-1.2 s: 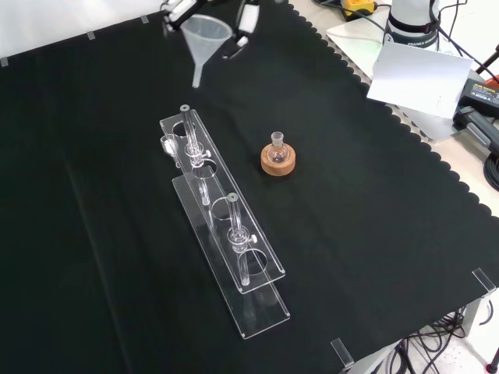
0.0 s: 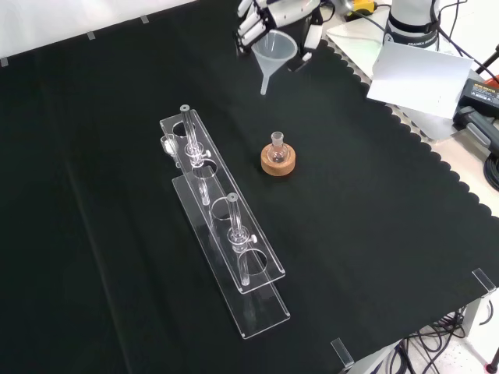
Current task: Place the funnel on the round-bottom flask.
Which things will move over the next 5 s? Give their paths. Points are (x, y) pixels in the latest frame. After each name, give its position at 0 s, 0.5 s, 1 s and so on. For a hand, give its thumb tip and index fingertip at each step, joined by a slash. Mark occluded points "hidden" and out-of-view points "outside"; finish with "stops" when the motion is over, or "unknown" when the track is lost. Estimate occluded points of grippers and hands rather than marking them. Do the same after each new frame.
translucent plastic funnel: (272, 55) (274, 79) (279, 89) (284, 96) (283, 100) (283, 104) (282, 108) (282, 111) (282, 114) (282, 117) (280, 119)
white five-fingered robot hand: (291, 69)/(244, 53) (292, 93)/(247, 81) (297, 102)/(253, 90) (302, 108)/(257, 97) (301, 112)/(257, 102) (301, 116)/(257, 107) (301, 119)/(257, 110) (300, 123)/(256, 114) (300, 125)/(256, 117) (300, 128)/(256, 120) (299, 129)/(254, 123)

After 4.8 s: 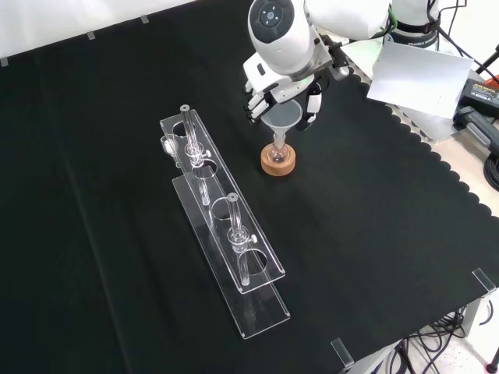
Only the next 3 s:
white five-fingered robot hand: (299, 129)/(255, 122) (299, 129)/(253, 124) (299, 129)/(252, 125) (301, 130)/(250, 126) (308, 130)/(246, 124) (315, 121)/(246, 111) (319, 116)/(246, 104)

